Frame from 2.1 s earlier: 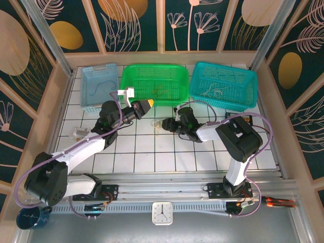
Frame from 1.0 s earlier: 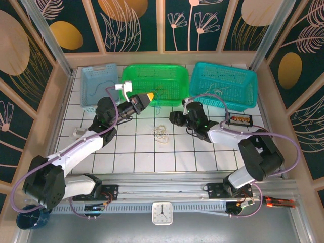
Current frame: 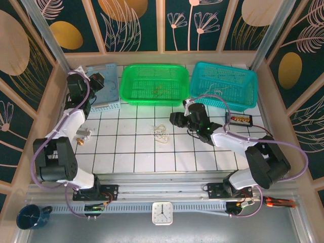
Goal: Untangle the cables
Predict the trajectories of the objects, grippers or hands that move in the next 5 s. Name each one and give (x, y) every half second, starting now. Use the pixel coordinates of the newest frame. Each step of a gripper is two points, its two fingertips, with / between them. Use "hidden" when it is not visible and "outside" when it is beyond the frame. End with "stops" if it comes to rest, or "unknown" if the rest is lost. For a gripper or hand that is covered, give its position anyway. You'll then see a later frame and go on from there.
yellow cable: (161, 136) (161, 136) hidden hidden hidden hidden (158, 129) (159, 126) (159, 123) (158, 118) (158, 105)
robot's left gripper: (100, 75)/(100, 75) (97, 83)/(107, 75) (101, 85)/(111, 77) (114, 112)/(122, 104) (114, 113)/(122, 105) (114, 113)/(122, 105) (117, 114)/(124, 107) (132, 119)/(141, 117) (151, 118)/(161, 123) (158, 116)/(165, 120) (161, 120)/(164, 121)
robot's right gripper: (171, 116)/(177, 116) (171, 123)/(177, 122) (160, 133)/(166, 131) (152, 142)/(157, 139) (156, 142)/(161, 139) (157, 140)/(157, 140) (153, 126)/(153, 126) (156, 111)/(156, 111) (155, 109)/(155, 109) (155, 107)/(155, 107) (154, 91)/(154, 91)

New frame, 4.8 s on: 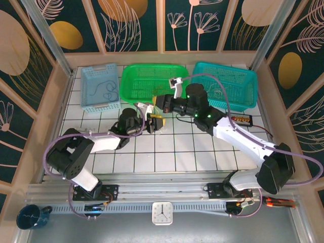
white cable: (161, 128) (165, 128) (165, 128) (165, 128) (165, 128) (165, 128) (165, 128) (165, 128) (164, 124) (164, 120) (163, 114)
yellow cable: (157, 112) (159, 94) (167, 82) (161, 88) stops
yellow cable: (161, 128) (164, 128) (164, 128) (164, 128) (164, 128) (164, 128) (164, 128) (164, 128) (163, 125) (163, 121) (161, 118)
robot's left gripper: (161, 118)/(165, 120) (161, 124)/(162, 124) (156, 122)/(161, 124) (144, 117)/(156, 119) (143, 119)/(154, 119) (145, 119)/(156, 118) (146, 120)/(158, 119) (147, 121)/(158, 120) (147, 122)/(158, 120) (149, 123)/(159, 122) (150, 120)/(159, 120)
robot's right gripper: (153, 99)/(153, 99) (161, 81)/(161, 81) (166, 70)/(166, 70) (155, 68)/(160, 70) (160, 78)/(165, 80) (168, 107)/(174, 108) (172, 125)/(176, 125) (174, 126)/(178, 126) (173, 124)/(173, 124) (171, 114)/(171, 114) (170, 111)/(170, 111)

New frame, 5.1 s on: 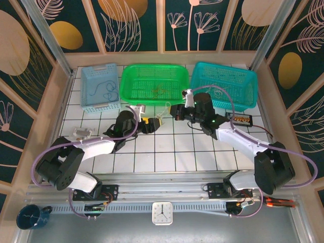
white cable: (163, 112) (159, 114) (158, 105) (160, 95) (161, 101) (160, 111) (155, 116) (157, 113) (158, 105) (163, 103) (169, 101)
yellow cable: (160, 117) (157, 120) (157, 109) (158, 103) (159, 112) (160, 122) (155, 126) (152, 130) (135, 138) stops
robot's left gripper: (150, 119)/(160, 120) (152, 114)/(162, 117) (157, 119)/(159, 119) (154, 126)/(156, 126) (151, 122)/(159, 125) (151, 112)/(161, 116) (157, 109)/(162, 111) (159, 117)/(160, 118) (160, 117)/(160, 117) (158, 120)/(160, 121) (158, 126)/(161, 126)
robot's right gripper: (169, 109)/(169, 109) (163, 111)/(163, 111) (162, 102)/(162, 101) (166, 87)/(166, 87) (166, 95)/(166, 95) (163, 104)/(163, 104) (156, 110)/(156, 110) (158, 97)/(158, 97) (167, 89)/(167, 89) (171, 84)/(171, 84) (175, 80)/(176, 80)

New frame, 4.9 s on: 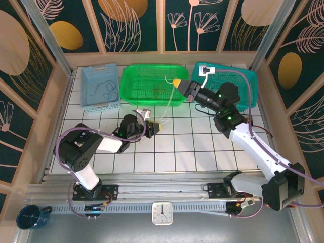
white cable: (167, 104) (179, 92) (172, 98) (168, 99) (164, 100) (160, 100) (158, 102) (158, 102) (173, 93) (193, 88) (206, 86)
robot's left gripper: (158, 124)/(161, 125) (158, 127)/(160, 128) (157, 121)/(163, 123) (155, 117)/(163, 121) (152, 113)/(160, 120) (155, 116)/(162, 122) (155, 115)/(162, 121) (158, 117)/(159, 117) (158, 118)/(158, 118) (157, 120)/(157, 120) (155, 120)/(155, 120)
robot's right gripper: (174, 81)/(174, 81) (182, 74)/(182, 74) (181, 75)/(181, 75) (179, 76)/(179, 76) (170, 81)/(170, 81) (164, 83)/(164, 83) (160, 86)/(160, 86) (161, 85)/(161, 85) (195, 64)/(195, 64) (236, 56)/(236, 56) (264, 57)/(264, 57)

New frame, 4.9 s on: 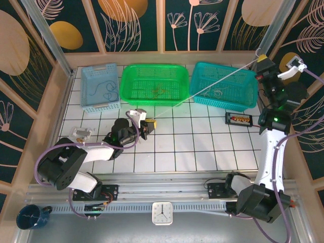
white cable: (206, 87) (205, 86) (207, 68) (208, 70) (209, 76) (209, 82) (210, 85) stops
robot's left gripper: (155, 121)/(155, 121) (155, 120)/(155, 120) (155, 114)/(160, 117) (155, 110)/(161, 114) (155, 108)/(162, 112) (152, 109)/(162, 112) (147, 106)/(160, 109) (139, 110)/(153, 109) (123, 111)/(136, 105) (120, 111)/(132, 105) (120, 111)/(133, 105)
robot's right gripper: (262, 56)/(262, 56) (257, 54)/(257, 54) (243, 29)/(243, 29) (250, 7)/(250, 7) (236, 43)/(236, 43) (227, 64)/(227, 64) (223, 74)/(231, 82) (199, 70)/(208, 74) (149, 121)/(156, 120) (138, 132)/(144, 130) (138, 137)/(138, 137)

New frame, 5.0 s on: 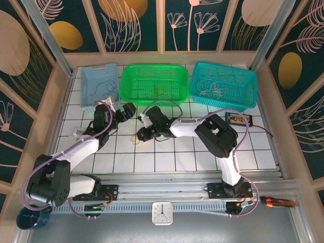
yellow cable: (136, 139) (144, 110) (146, 109) (146, 108) (149, 100) (150, 97) (149, 97) (146, 100) (144, 101) (150, 95) (158, 89)
robot's left gripper: (120, 111)/(133, 105) (127, 110)/(138, 106) (136, 110)/(142, 107) (140, 112)/(145, 110) (142, 116)/(143, 115) (138, 113)/(144, 111) (142, 102)/(148, 99) (140, 106)/(145, 103) (136, 105)/(141, 102) (140, 102)/(140, 102) (134, 114)/(136, 113)
robot's right gripper: (138, 137)/(138, 137) (148, 109)/(148, 109) (149, 108)/(149, 108) (149, 107)/(149, 107) (149, 102)/(149, 102) (156, 93)/(156, 93) (153, 97)/(153, 97) (148, 101)/(148, 101) (146, 103)/(146, 103) (156, 93)/(156, 93) (167, 72)/(167, 72)

